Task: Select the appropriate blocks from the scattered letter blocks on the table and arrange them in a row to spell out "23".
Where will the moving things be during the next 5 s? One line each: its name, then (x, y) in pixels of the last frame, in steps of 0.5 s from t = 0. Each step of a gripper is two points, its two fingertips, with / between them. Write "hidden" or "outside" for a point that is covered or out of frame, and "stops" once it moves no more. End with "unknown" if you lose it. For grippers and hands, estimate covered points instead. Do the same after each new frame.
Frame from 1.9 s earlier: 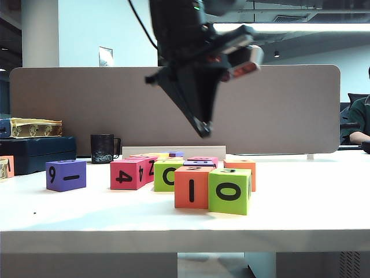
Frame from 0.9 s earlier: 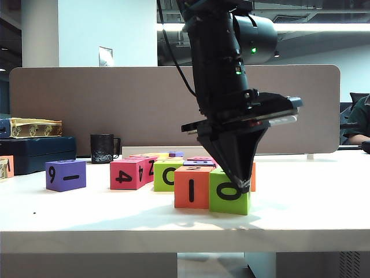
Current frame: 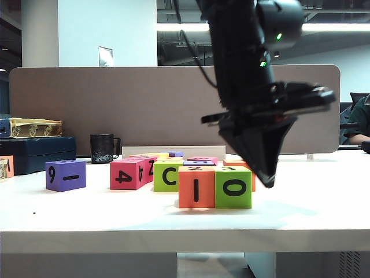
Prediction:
robot's left gripper: (270, 185)/(270, 185) (230, 104)/(231, 104) (151, 99)/(152, 99) (110, 78)/(111, 78) (70, 75)/(70, 75) (7, 84)/(8, 83) (17, 16)/(18, 15) (23, 9)/(24, 8) (23, 9)/(24, 8) (22, 11)/(22, 11) (5, 22)/(5, 22)

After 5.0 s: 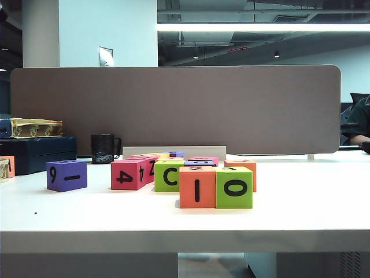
robot's left gripper: (8, 18)/(8, 18) outside outside outside stops

